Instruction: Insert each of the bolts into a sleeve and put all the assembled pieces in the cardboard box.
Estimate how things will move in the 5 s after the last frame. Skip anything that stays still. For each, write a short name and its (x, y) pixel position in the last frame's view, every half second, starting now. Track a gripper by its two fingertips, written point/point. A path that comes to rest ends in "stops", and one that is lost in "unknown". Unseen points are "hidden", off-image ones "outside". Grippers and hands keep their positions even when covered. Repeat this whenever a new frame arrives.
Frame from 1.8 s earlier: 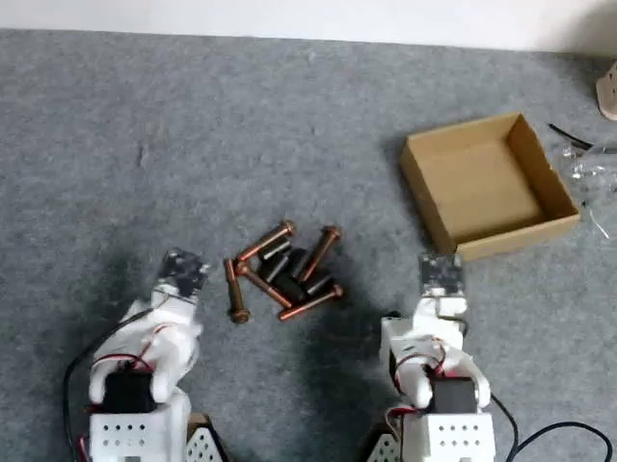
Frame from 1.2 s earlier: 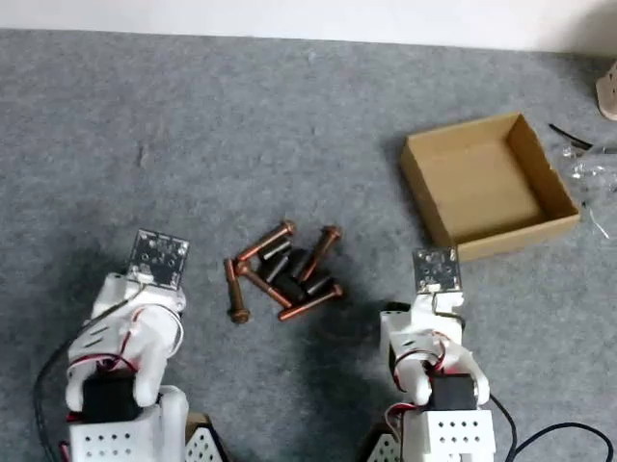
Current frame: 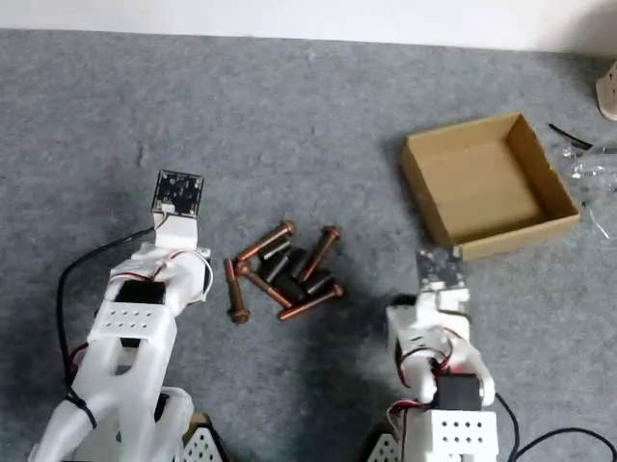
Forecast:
black sleeve: (289, 288) (289, 288) (289, 288) (285, 289) (280, 293) stops
right gripper: (394, 300)/(403, 297) (342, 283)/(358, 282) (309, 273)/(331, 274) (301, 278)/(324, 278) (297, 285)/(321, 286) (299, 287)/(320, 289) (310, 277)/(332, 279) (309, 277)/(332, 280) (312, 273)/(336, 278) (303, 271)/(327, 276) (307, 278)/(326, 283)

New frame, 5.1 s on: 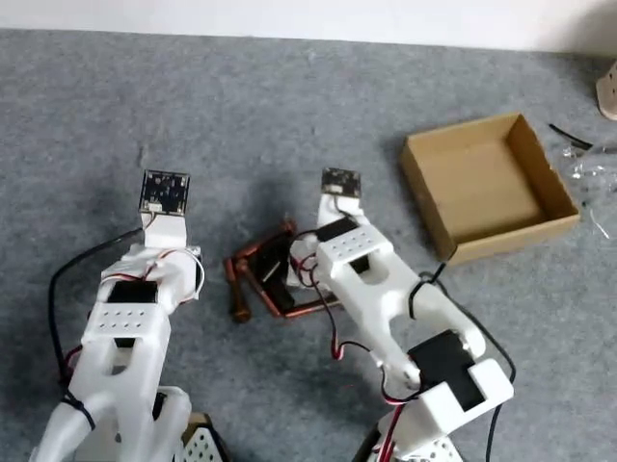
left gripper: (168, 266)/(181, 267) (168, 266)/(181, 267) (168, 266)/(181, 267) (169, 265)/(183, 266) (176, 264)/(190, 265) (197, 267)/(213, 265) (222, 271)/(240, 266) (238, 274)/(257, 267) (239, 275)/(258, 267) (233, 278)/(253, 269) (232, 276)/(250, 268)
right gripper: (308, 280)/(326, 285) (321, 274)/(338, 277) (333, 267)/(351, 270) (345, 261)/(363, 262) (356, 254)/(375, 255) stops

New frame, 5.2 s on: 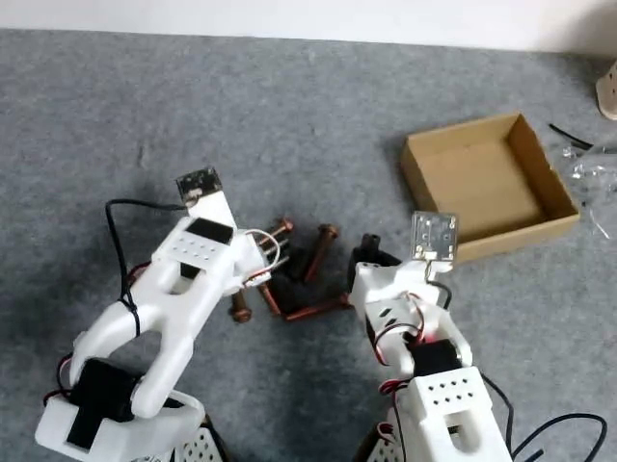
copper bolt: (258, 287) (259, 286) (259, 284) (258, 286) (257, 287) (247, 283) (232, 276) (216, 269) (215, 230) (227, 191) (279, 216)
black sleeve: (369, 247) (369, 247) (369, 247) (369, 247) (369, 247) (369, 249) (369, 251) (369, 253) (369, 234) (321, 248) (305, 267)
left gripper: (235, 274)/(254, 266) (238, 272)/(256, 264) (236, 266)/(254, 257) (246, 282)/(264, 272) (249, 286)/(263, 278) (241, 283)/(252, 276) (225, 278)/(237, 272) (210, 273)/(222, 268) (212, 238)/(225, 233) (226, 196)/(241, 193) (275, 220)/(291, 219)
right gripper: (359, 253)/(379, 253) (359, 253)/(379, 253) (359, 253)/(379, 253) (359, 253)/(379, 253) (359, 253)/(379, 253) (358, 254)/(379, 254) (358, 256)/(378, 256) (358, 258)/(378, 258) (356, 239)/(377, 237) (311, 257)/(330, 247) (292, 270)/(309, 258)

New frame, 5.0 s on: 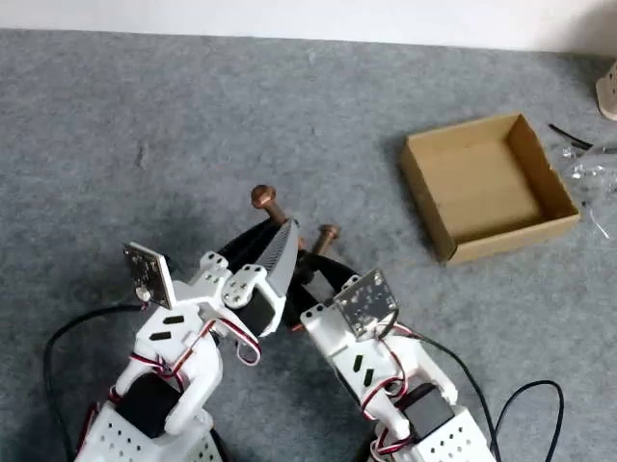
copper bolt: (279, 216) (281, 222) (284, 234) (293, 245) (312, 253) (361, 246) (426, 210) (444, 168) (466, 221) hidden hidden
black sleeve: (305, 267) (305, 267) (304, 268) (308, 268) (317, 263) (361, 248) (425, 213) (443, 168) hidden hidden hidden
left gripper: (275, 220)/(291, 219) (275, 226)/(292, 226) (278, 238)/(294, 237) (255, 237)/(269, 236) (193, 215)/(204, 216) (163, 211)/(171, 213) (175, 223)/(182, 224) (181, 218)/(187, 219) (187, 218)/(193, 218) (187, 218)/(193, 218) (171, 217)/(176, 217)
right gripper: (292, 270)/(309, 258) (292, 270)/(309, 258) (292, 272)/(309, 260) (296, 271)/(314, 259) (306, 265)/(324, 253) (348, 248)/(369, 241) (411, 211)/(434, 213) (432, 168)/(452, 171) (472, 221)/(482, 235) (467, 204)/(481, 229) (398, 226)/(415, 243)

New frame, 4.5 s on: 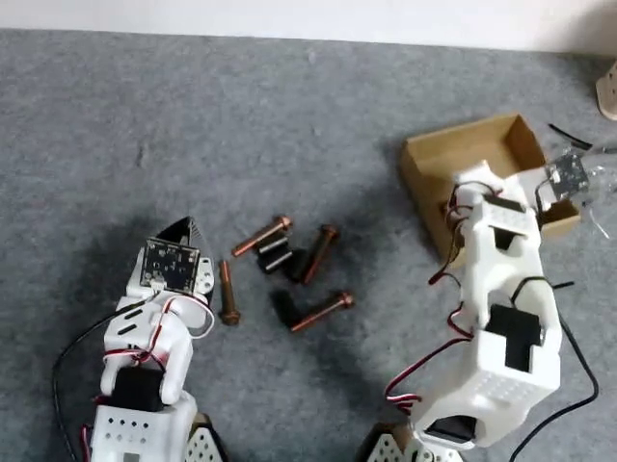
left gripper: (187, 218)/(193, 218) (171, 217)/(176, 217) (154, 217)/(160, 217) (145, 217)/(150, 217) stops
right gripper: (467, 204)/(481, 229) (398, 226)/(415, 243) (329, 248)/(350, 257) (291, 262)/(314, 267) (298, 263)/(320, 269) (296, 264)/(318, 269) (292, 259)/(315, 265) (288, 264)/(310, 268) stops

